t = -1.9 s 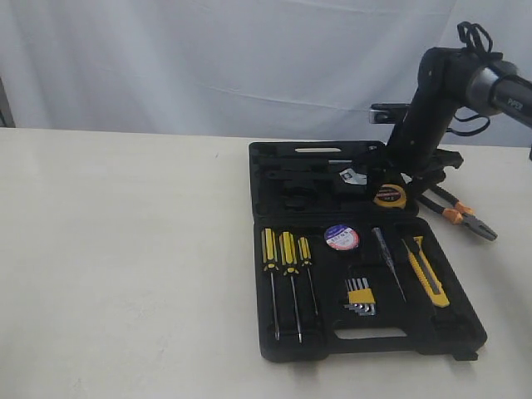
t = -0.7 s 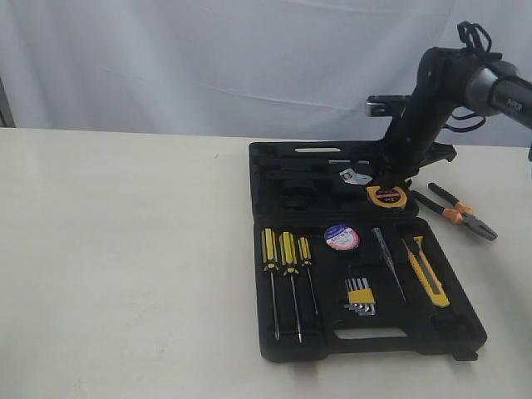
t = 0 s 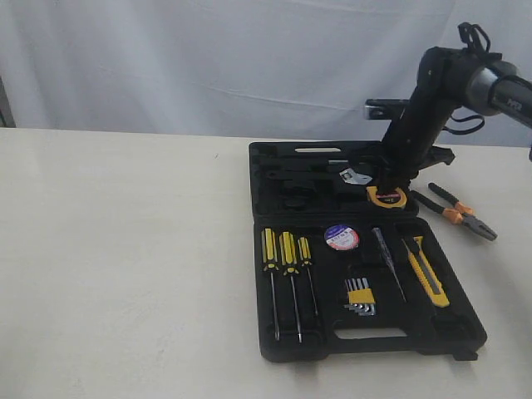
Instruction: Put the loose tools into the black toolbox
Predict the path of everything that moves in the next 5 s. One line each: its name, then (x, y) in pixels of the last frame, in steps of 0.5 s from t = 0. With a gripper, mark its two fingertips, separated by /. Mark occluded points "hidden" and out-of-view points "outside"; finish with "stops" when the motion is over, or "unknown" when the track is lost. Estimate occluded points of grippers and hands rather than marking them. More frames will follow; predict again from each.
robot's right gripper: (380, 189)/(380, 189) (411, 156)/(411, 156) (479, 153)/(479, 153) (473, 152)/(473, 152) (471, 152)/(471, 152) (454, 157)/(487, 147) (455, 180)/(486, 167) (464, 212)/(491, 198) (465, 230)/(490, 215) (462, 239)/(487, 223) (469, 235)/(481, 227)

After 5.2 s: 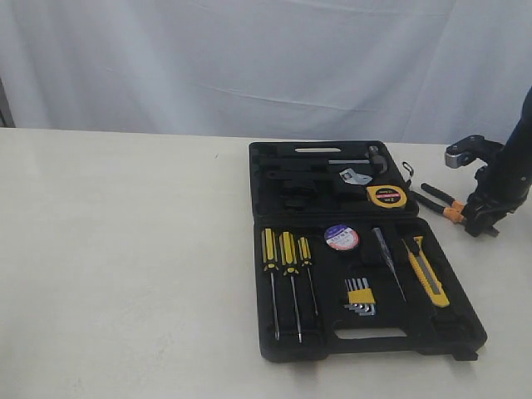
orange and black pliers: (454, 210) (453, 207) (462, 198) (450, 165) (381, 138) (312, 177) (310, 190) (308, 194) (308, 200) stops
robot's right gripper: (469, 235)/(481, 227) (468, 225)/(480, 217) (475, 215)/(487, 207) (486, 180)/(499, 173) (402, 145)/(404, 130) (337, 182)/(335, 166) (335, 194)/(333, 178) (333, 201)/(331, 185) (341, 212)/(339, 179) (335, 165)/(340, 148) (395, 23)/(395, 23)

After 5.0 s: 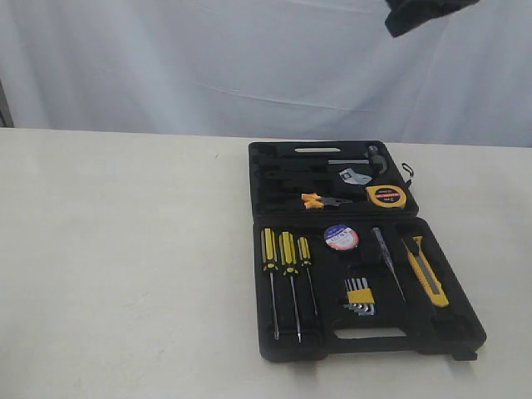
robot's right gripper: (395, 23)/(395, 23) outside outside (424, 63)/(424, 63) (376, 198)/(376, 197) (394, 198)/(394, 197) (376, 248)/(376, 248) (403, 291)/(403, 291) (371, 307)/(371, 307) (361, 350)/(374, 311) (363, 356)/(373, 316)

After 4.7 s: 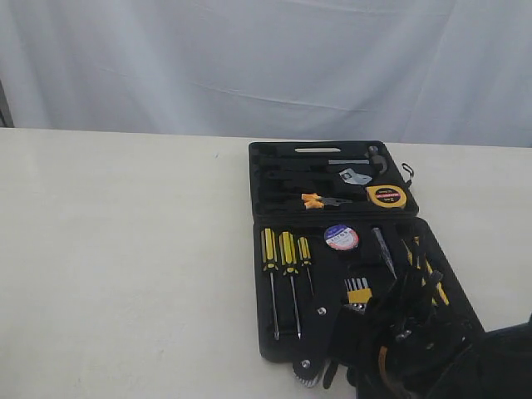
black toolbox: (353, 254) (353, 254) (353, 253) (350, 248) (349, 246) (343, 272) (339, 293) (344, 296) (343, 293) (341, 293) (338, 293)
robot's right gripper: (362, 355)/(373, 315) (364, 353)/(374, 313) (366, 351)/(377, 311) (358, 349)/(368, 310) (351, 340)/(356, 316) (343, 371)/(346, 346) (313, 198)/(320, 184) (375, 254)/(383, 249) (371, 261)/(397, 244) (357, 234)/(385, 223) (354, 176)/(378, 171)

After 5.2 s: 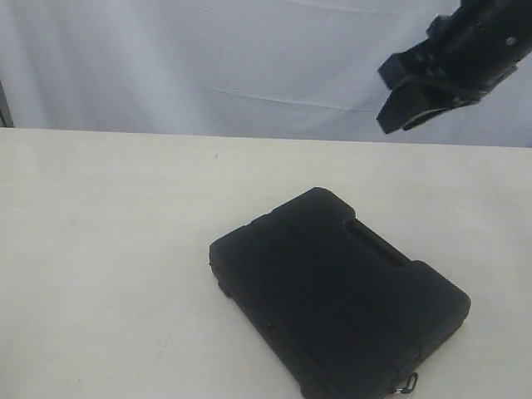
robot's right gripper: (383, 122)/(402, 120) (463, 183)/(466, 183) (421, 175)/(421, 175) (421, 181)/(421, 181) (474, 238)/(474, 238) (485, 280)/(485, 280) (511, 321)/(511, 321) outside outside outside outside

